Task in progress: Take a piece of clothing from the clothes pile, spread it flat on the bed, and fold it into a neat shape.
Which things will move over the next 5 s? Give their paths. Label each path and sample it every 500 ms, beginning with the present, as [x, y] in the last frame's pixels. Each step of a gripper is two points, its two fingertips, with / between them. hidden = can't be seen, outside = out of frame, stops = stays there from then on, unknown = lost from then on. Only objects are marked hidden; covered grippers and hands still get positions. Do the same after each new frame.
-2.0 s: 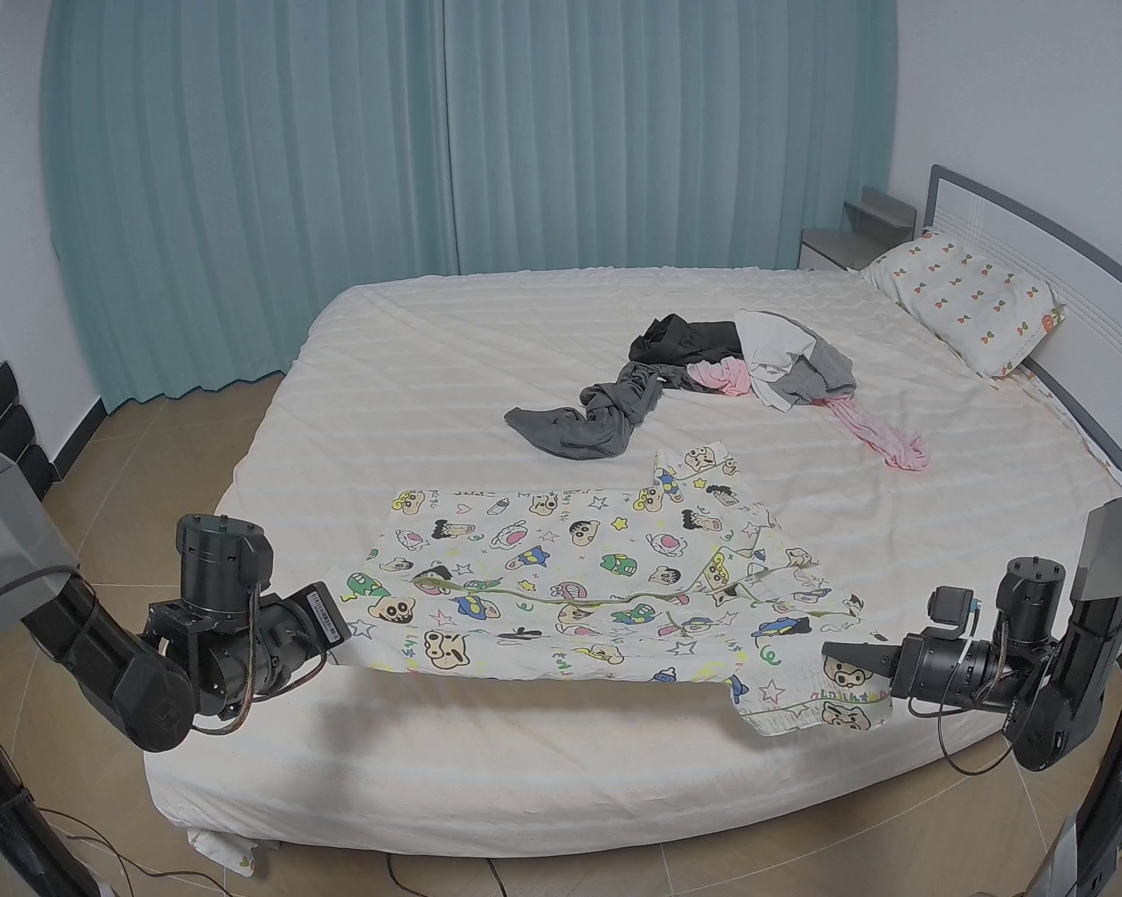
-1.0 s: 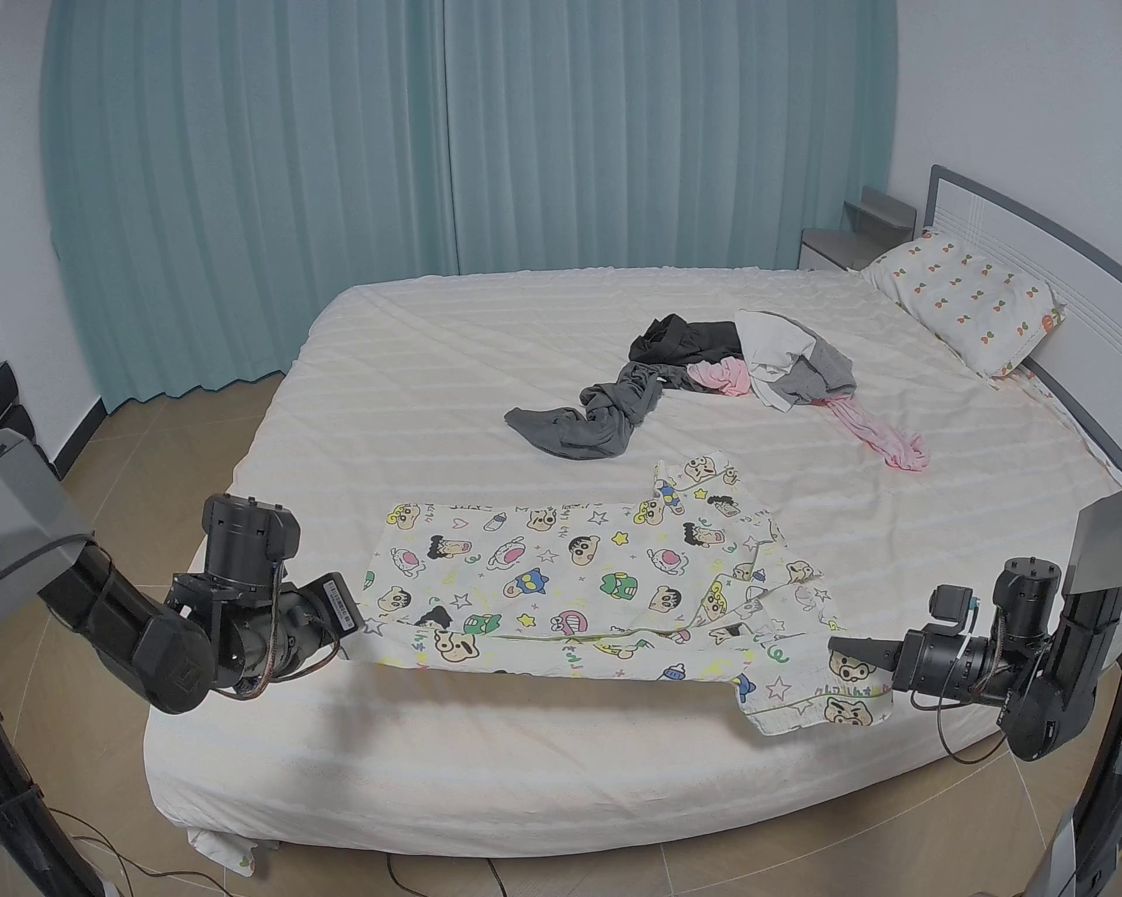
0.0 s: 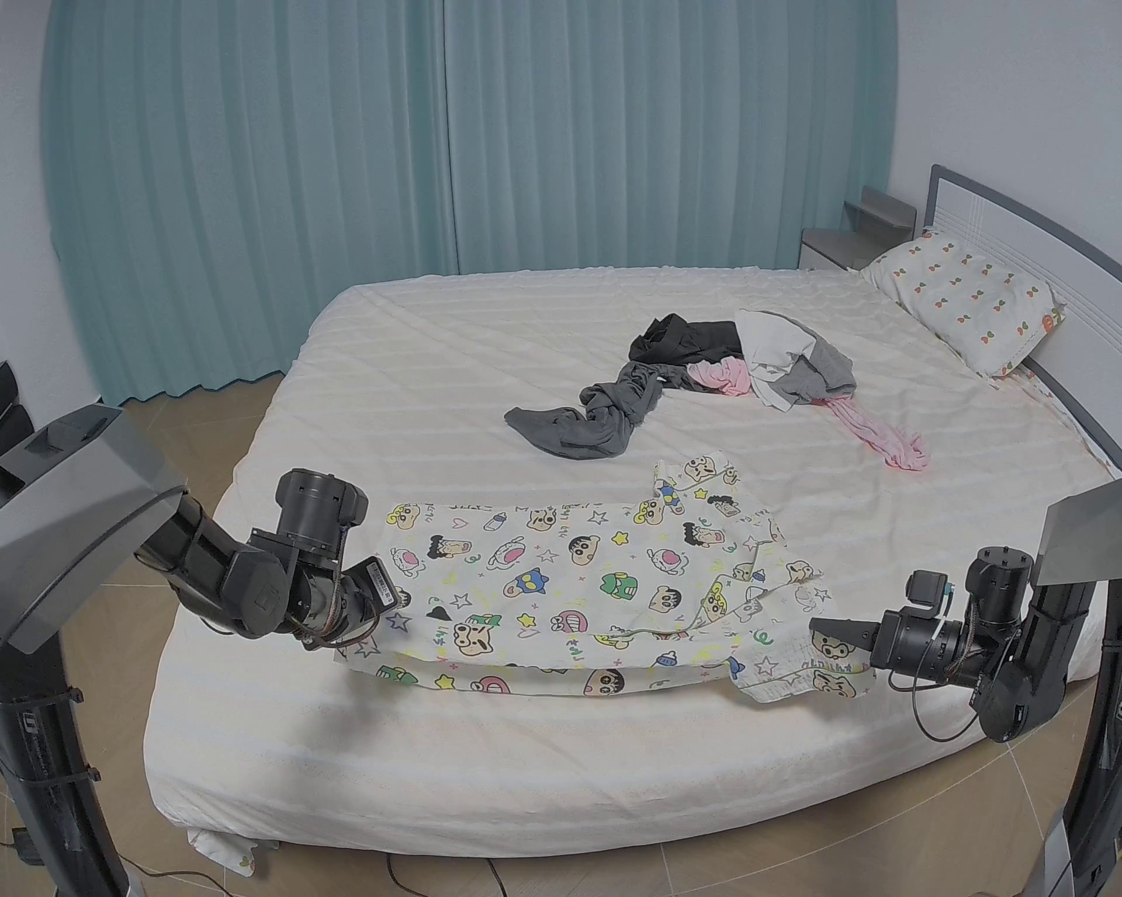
white cartoon-print pajama shirt: [614, 601] [619, 608] [617, 632] [614, 641] [615, 624] [603, 606] stops
robot's left gripper: [370, 611]/[373, 609] [353, 656]/[357, 654] [346, 709]/[350, 708] [342, 732]/[346, 731] [364, 668]/[368, 667] [377, 623]/[380, 622] [380, 616]/[382, 614] [348, 620]/[402, 577] [343, 611]/[390, 555] [445, 625]/[493, 558] [508, 639]/[569, 585]
robot's right gripper: [812, 624]/[813, 624] [821, 672]/[822, 672] [817, 723]/[819, 722] [817, 734]/[818, 734] [813, 677]/[814, 677] [801, 628]/[802, 628] [785, 610]/[786, 610] [782, 596]/[813, 610] [836, 586]/[865, 610] [821, 574]/[845, 621] [810, 588]/[836, 634]

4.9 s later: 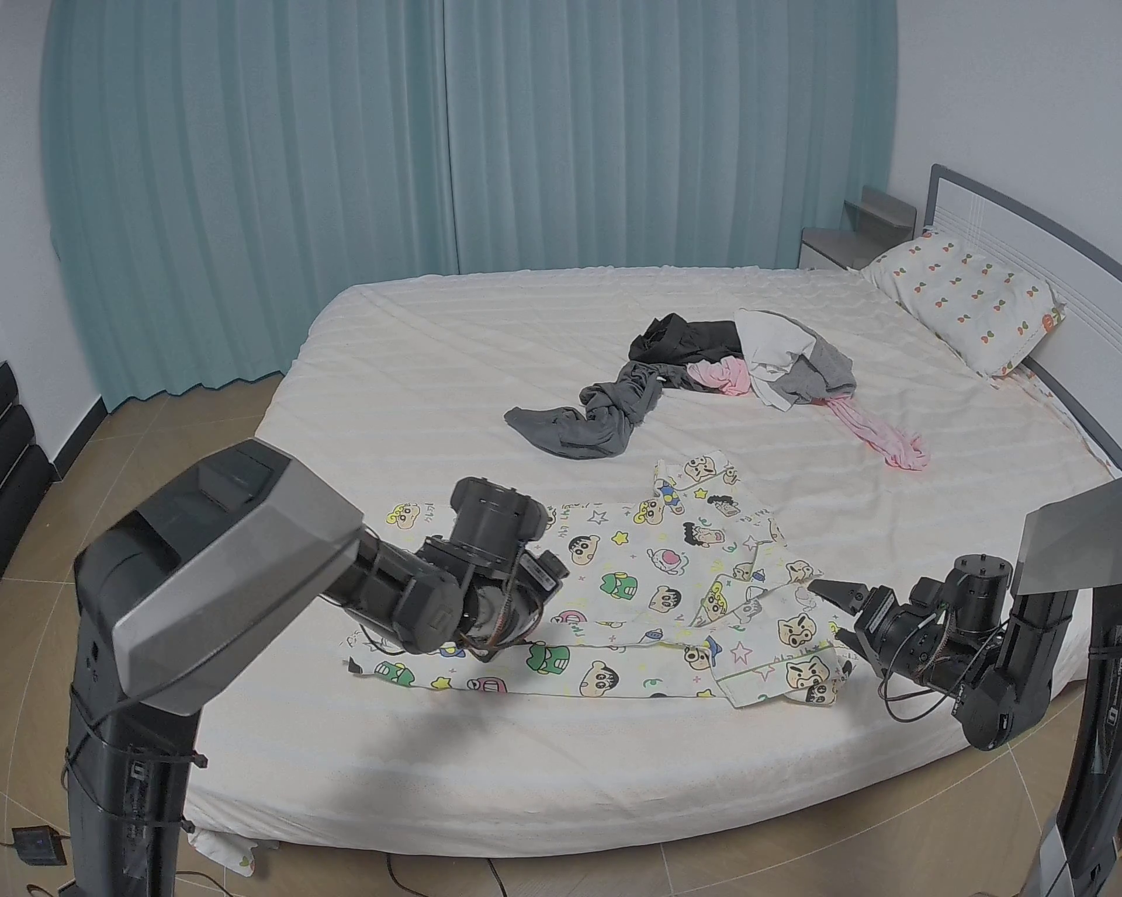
robot's left gripper: [505, 636]/[562, 577] [511, 660]/[579, 617] [487, 639]/[549, 595] [448, 593]/[501, 545] [384, 562]/[427, 509] [343, 585]/[390, 550] [341, 603]/[389, 580] [353, 617]/[402, 600] [368, 622]/[371, 622] [365, 624]/[366, 624] [349, 646]/[351, 646]
robot's right gripper: [812, 586]/[838, 633] [802, 595]/[829, 640] [801, 595]/[829, 640] [799, 599]/[827, 644] [799, 601]/[827, 646] [796, 610]/[825, 655] stops

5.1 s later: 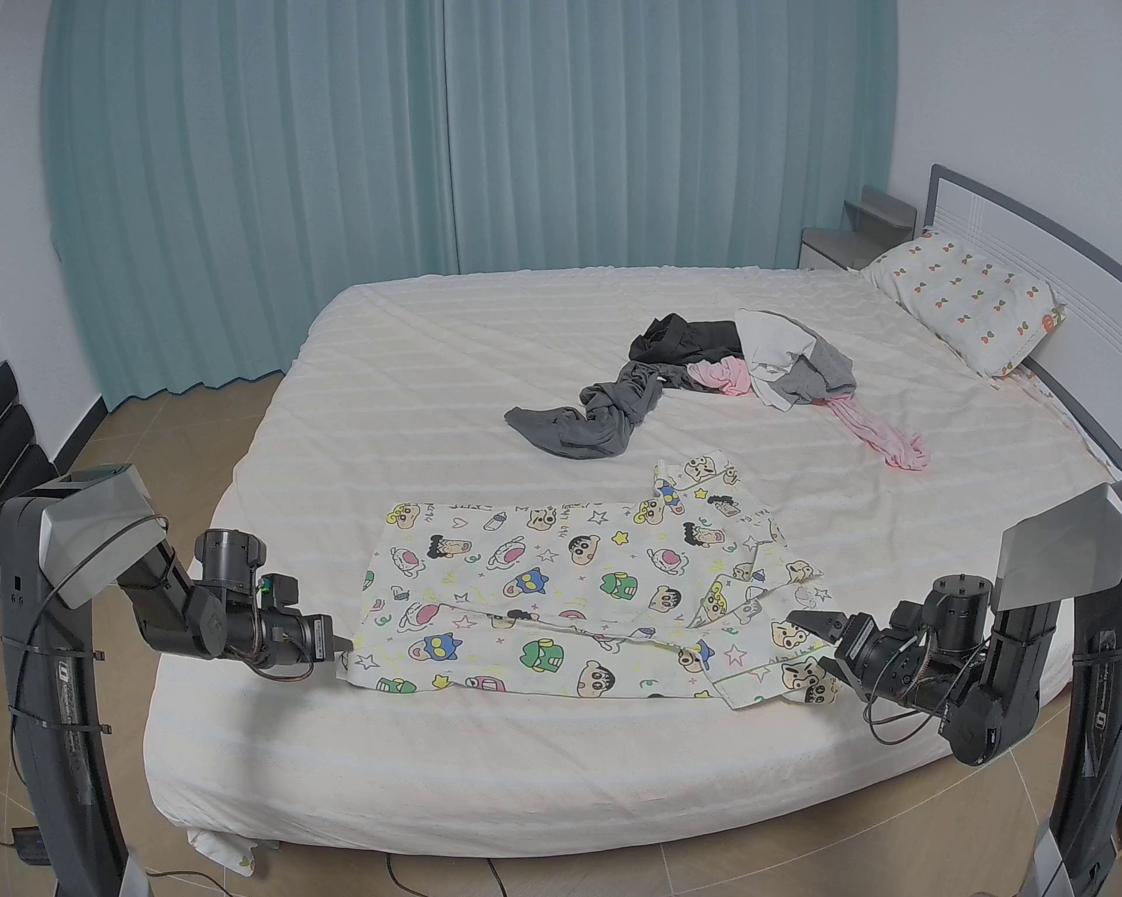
robot's left gripper: [347, 647]/[349, 647] [333, 666]/[334, 666] [329, 670]/[331, 670] [330, 653]/[331, 652] [323, 647]/[325, 646] [306, 658]/[348, 651] stops
robot's right gripper: [792, 616]/[821, 660] [792, 616]/[821, 659] [795, 611]/[824, 655] [785, 619]/[816, 663] [815, 597]/[844, 643] [812, 602]/[846, 641] [789, 607]/[825, 634] [785, 615]/[819, 631] [780, 634]/[783, 635] [799, 597]/[801, 597] [802, 584]/[803, 585]

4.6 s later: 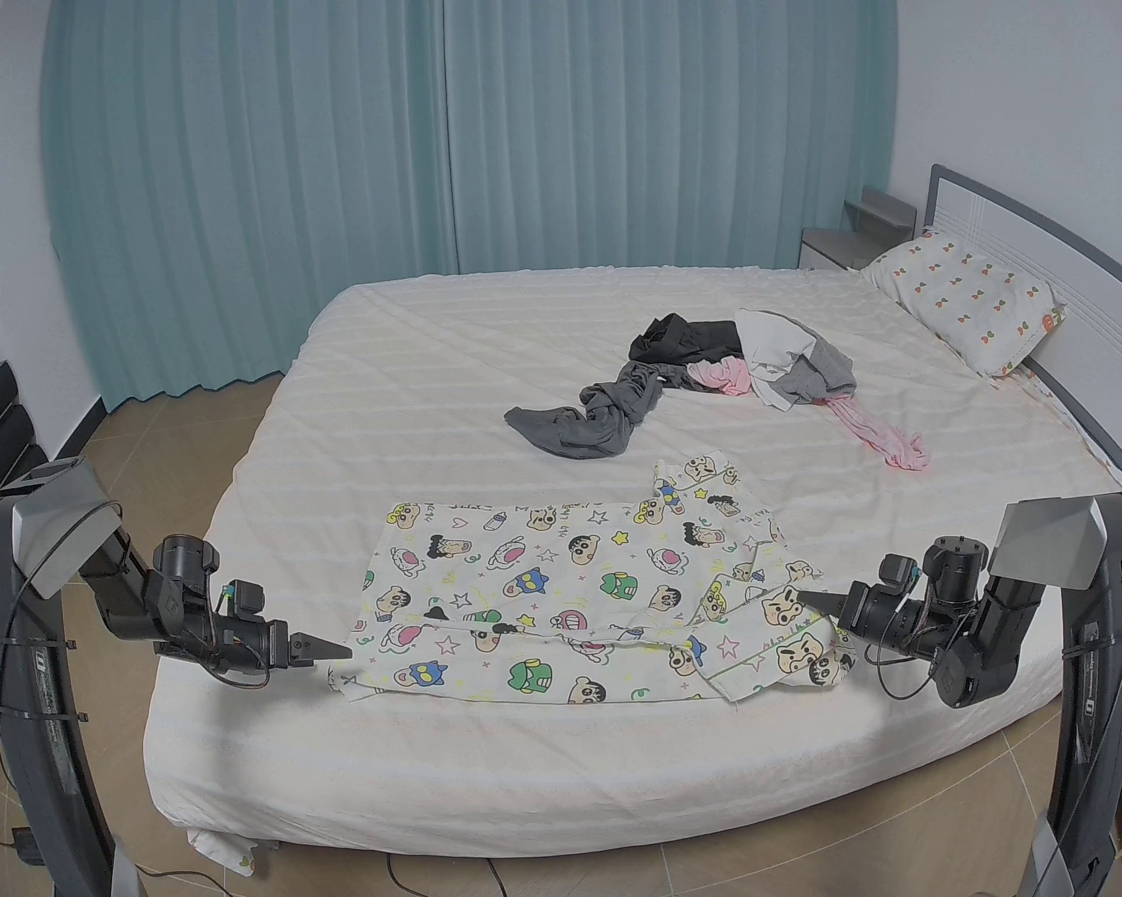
robot's right gripper: [801, 592]/[803, 593] [801, 584]/[803, 585] [795, 581]/[817, 598] [782, 579]/[818, 616] [742, 643]/[787, 691] [751, 638]/[794, 687] [772, 651]/[774, 653] [773, 623]/[775, 626] [770, 644]/[772, 647] [755, 666]/[806, 715] [756, 612]/[806, 666]

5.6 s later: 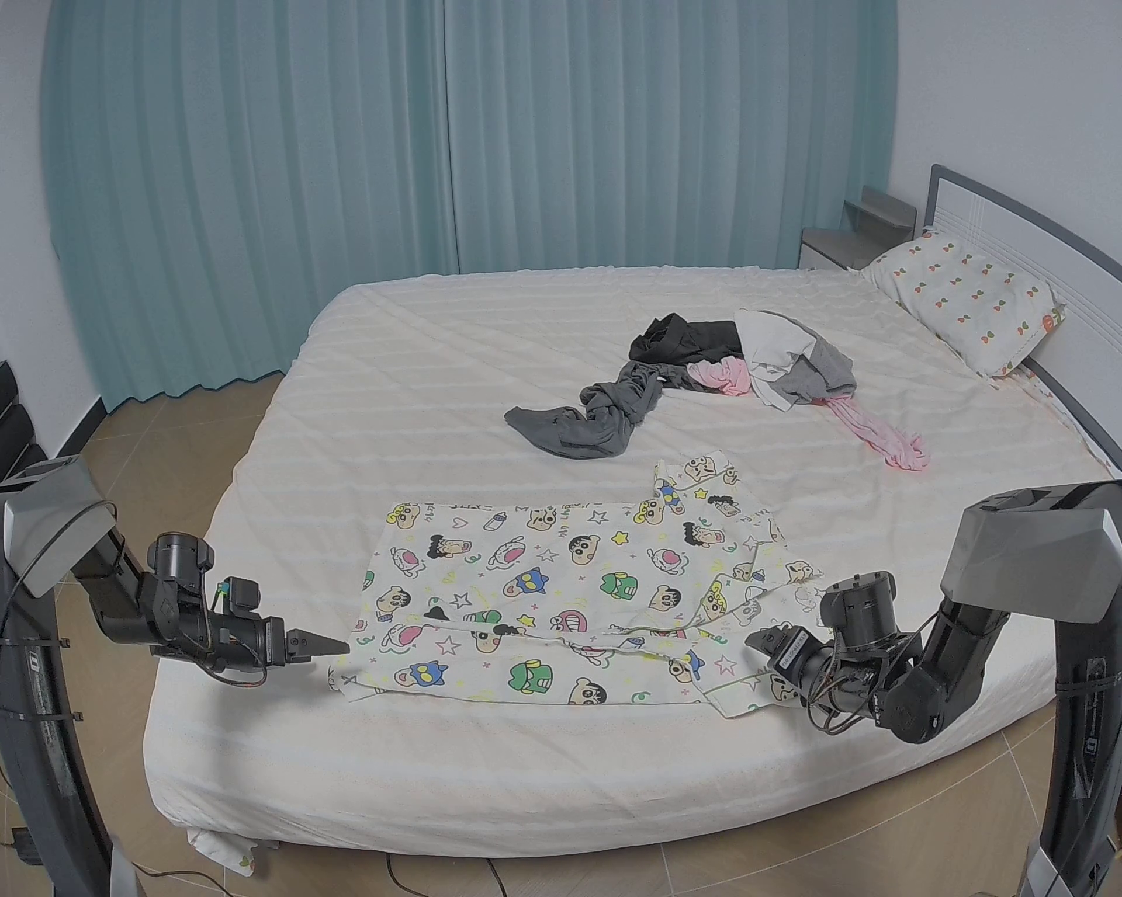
white cartoon-print pajama shirt: [596, 603] [597, 624] [599, 644] [600, 673] [601, 689] [601, 689] [601, 697] [603, 709] stops
robot's left gripper: [309, 657]/[346, 648] [315, 645]/[350, 606] [337, 624]/[373, 594] [338, 621]/[374, 593] [340, 623]/[376, 596] [340, 629]/[376, 602] [339, 628]/[374, 602] [319, 601]/[367, 579] [351, 597]/[405, 584] [363, 606]/[417, 598] [396, 606]/[401, 606]
robot's right gripper: [755, 637]/[806, 681] [762, 560]/[802, 618] [797, 557]/[826, 618] [795, 559]/[825, 620] [791, 563]/[821, 623] [790, 563]/[821, 624] [789, 567]/[820, 627] [788, 566]/[819, 626] [784, 571]/[816, 631] [777, 578]/[810, 636] [768, 572]/[805, 627]

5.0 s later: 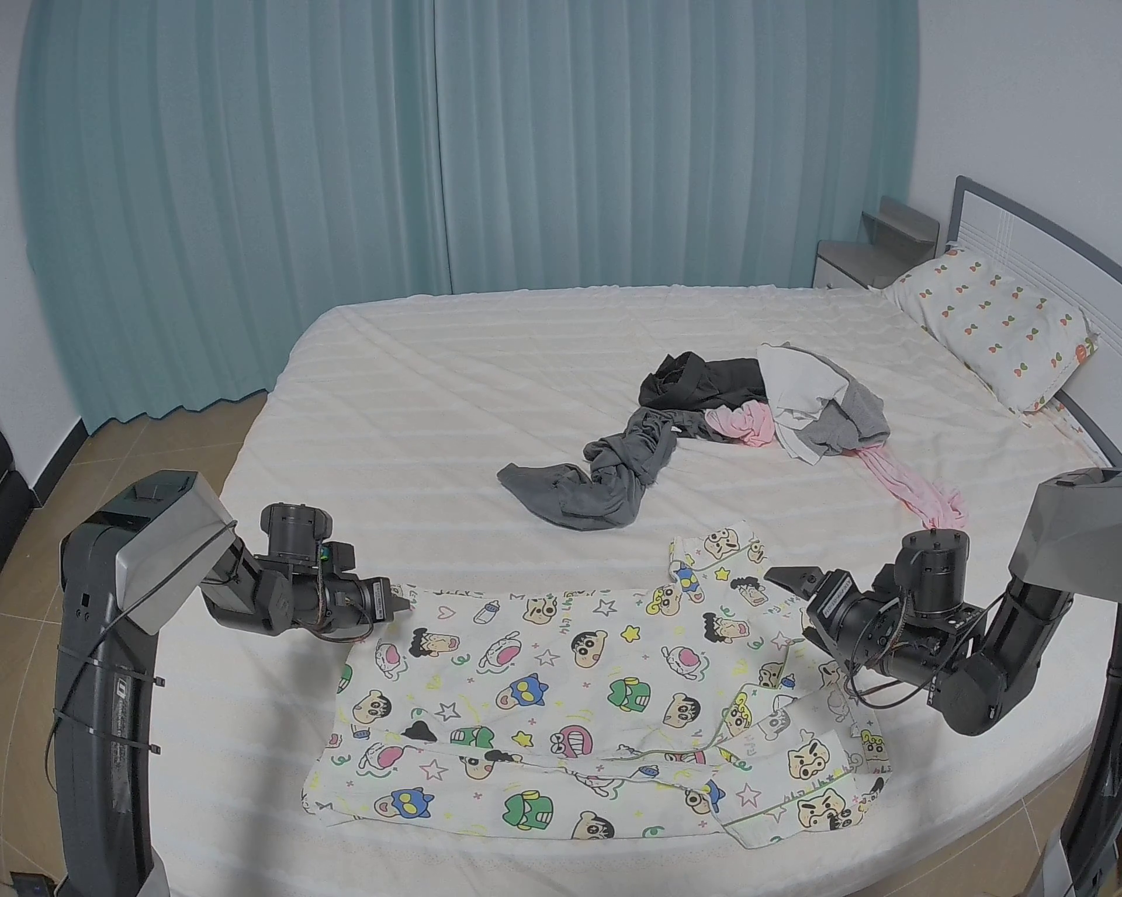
robot's left gripper: [396, 606]/[401, 606] [387, 581]/[389, 580] [370, 587]/[372, 586] [369, 586]/[371, 585] [369, 585]/[371, 584] [359, 575]/[362, 574] [358, 566]/[360, 565] [358, 566]/[361, 565] [359, 567]/[361, 566] [356, 559]/[358, 558] [355, 549]/[357, 548]
robot's right gripper: [768, 572]/[805, 627] [768, 543]/[817, 581] [764, 563]/[811, 596] [740, 566]/[787, 596] [762, 580]/[764, 582] [778, 559]/[780, 560] [773, 573]/[775, 574] [748, 566]/[789, 592] [746, 591]/[763, 599] [777, 574]/[779, 575] [777, 571]/[778, 572]

